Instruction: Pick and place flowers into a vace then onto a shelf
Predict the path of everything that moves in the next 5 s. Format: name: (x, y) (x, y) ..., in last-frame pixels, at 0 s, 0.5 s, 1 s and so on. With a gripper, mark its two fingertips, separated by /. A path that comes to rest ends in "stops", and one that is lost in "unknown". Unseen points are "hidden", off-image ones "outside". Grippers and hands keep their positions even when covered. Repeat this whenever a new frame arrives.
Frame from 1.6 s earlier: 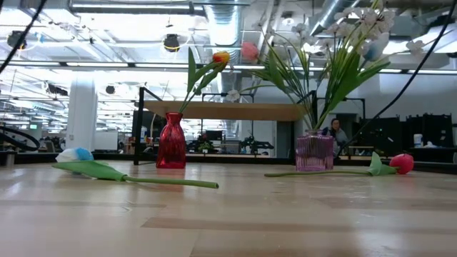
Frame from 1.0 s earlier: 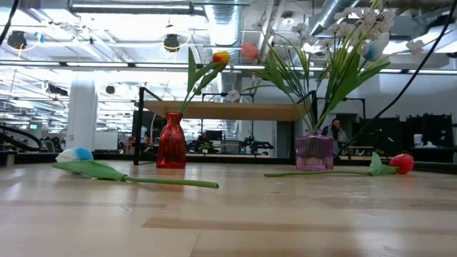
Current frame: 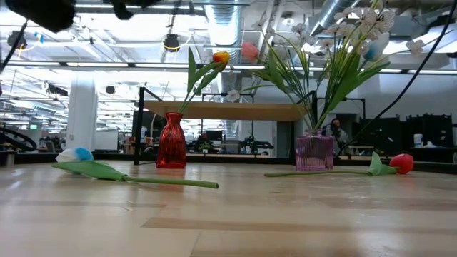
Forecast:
white blossom sprig: (174, 13) (149, 12) (123, 11) (120, 18) (144, 31) (165, 29) (181, 27) hidden hidden hidden hidden
robot's left gripper: outside outside outside outside outside (163, 22)/(163, 22) (179, 21)/(179, 21) outside outside outside outside

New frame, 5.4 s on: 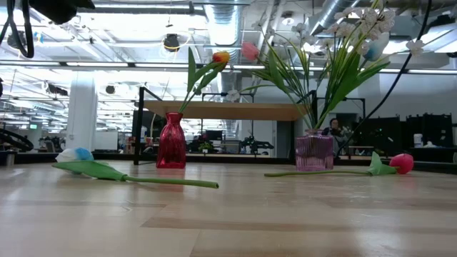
white blossom sprig: hidden hidden hidden hidden hidden hidden hidden hidden hidden (179, 26) (165, 33)
robot's left gripper: outside outside outside outside outside outside outside outside outside outside (165, 31)/(165, 31)

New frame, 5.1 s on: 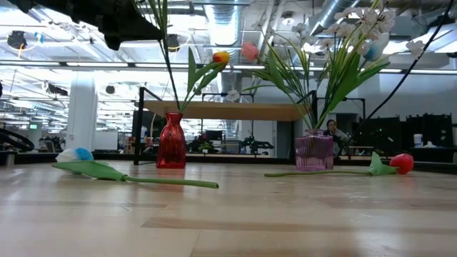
white blossom sprig: (161, 34) (161, 36) (164, 39) (172, 46) (187, 51) (194, 54) (196, 55) stops
robot's left gripper: (163, 36)/(163, 36) (159, 46)/(159, 46) (164, 59)/(164, 59) (170, 81)/(170, 81) (177, 84)/(178, 82) (170, 73)/(171, 69) (141, 44)/(142, 39) outside outside outside outside
robot's right gripper: outside outside outside outside outside outside outside outside outside outside (431, 123)/(446, 120)

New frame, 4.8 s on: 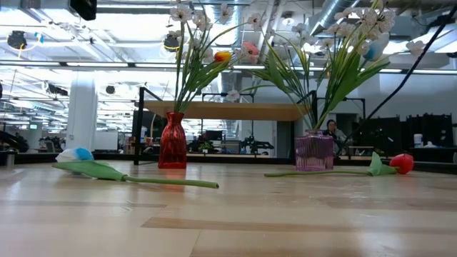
robot's left gripper: outside outside outside outside outside outside outside outside outside (141, 18)/(136, 11) (185, 61)/(180, 56)
robot's right gripper: outside (350, 191)/(375, 186) (278, 168)/(295, 166) (263, 157)/(279, 156) (248, 148)/(261, 147) (242, 113)/(252, 109) outside outside outside (443, 91)/(443, 91) outside

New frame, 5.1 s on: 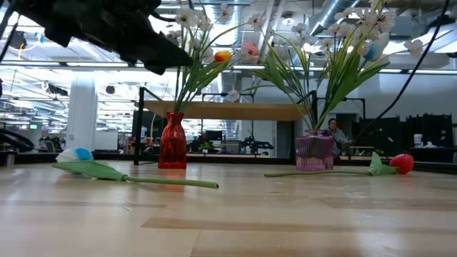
robot's left gripper: (192, 63)/(188, 58) (217, 73)/(217, 67) (259, 89)/(272, 84) (288, 142)/(305, 145) (279, 172)/(295, 176) (276, 185)/(277, 185) (257, 204)/(257, 204) (249, 125)/(249, 125) (240, 37)/(240, 37) outside outside

